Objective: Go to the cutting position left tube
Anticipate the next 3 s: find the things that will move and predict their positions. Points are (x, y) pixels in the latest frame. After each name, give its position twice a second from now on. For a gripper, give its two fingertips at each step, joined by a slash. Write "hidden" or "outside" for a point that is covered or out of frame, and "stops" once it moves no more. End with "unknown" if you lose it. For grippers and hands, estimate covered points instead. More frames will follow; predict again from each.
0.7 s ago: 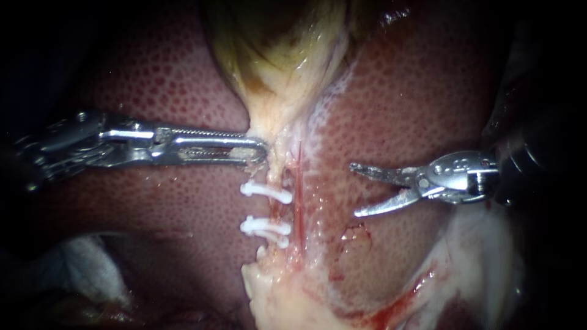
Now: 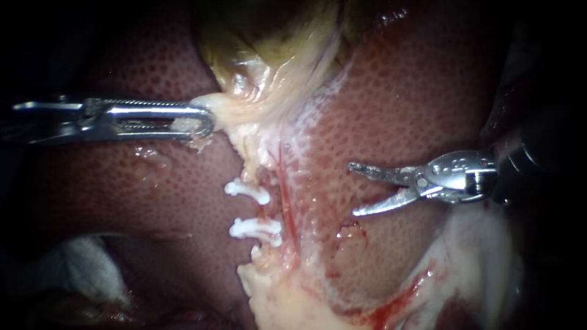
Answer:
left gripper (forceps): (215, 118)/(213, 125) (214, 122)/(212, 128) (216, 126)/(215, 132) (217, 127)/(216, 134) stops
right gripper (scissors): (349, 165)/(353, 214) (322, 178)/(324, 224) (267, 199)/(260, 240) (258, 206)/(238, 237) (239, 206)/(226, 239) (220, 205)/(214, 241) (209, 204)/(207, 242)

